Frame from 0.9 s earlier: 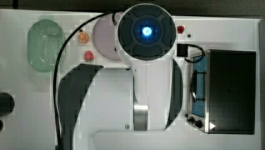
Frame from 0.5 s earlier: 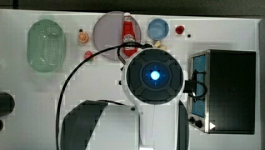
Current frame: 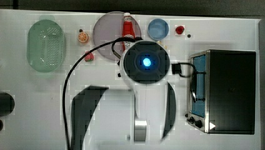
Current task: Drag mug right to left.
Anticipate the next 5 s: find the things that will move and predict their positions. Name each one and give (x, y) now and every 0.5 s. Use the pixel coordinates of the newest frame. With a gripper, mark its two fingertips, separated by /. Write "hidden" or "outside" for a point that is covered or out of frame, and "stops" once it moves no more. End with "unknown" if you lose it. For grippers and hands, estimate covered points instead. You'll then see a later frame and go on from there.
green mug: hidden (147, 90) (147, 90) (147, 90) (141, 90) (135, 91) (126, 92) (114, 93) (105, 92) (92, 92) (79, 93)
gripper: (148, 85)/(128, 69) (142, 89)/(122, 84) (142, 92)/(124, 91) (137, 88)/(125, 87) (132, 92)/(127, 92) (126, 91)/(120, 91) (115, 92)/(109, 92) (103, 94)/(98, 93) (94, 91)/(88, 91) (82, 93)/(77, 93) (68, 93)/(62, 92)

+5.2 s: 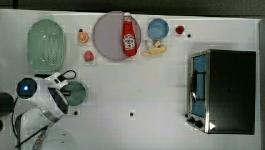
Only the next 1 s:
gripper: (65, 94)/(59, 93) (62, 94)/(52, 93) (68, 93)/(49, 89)

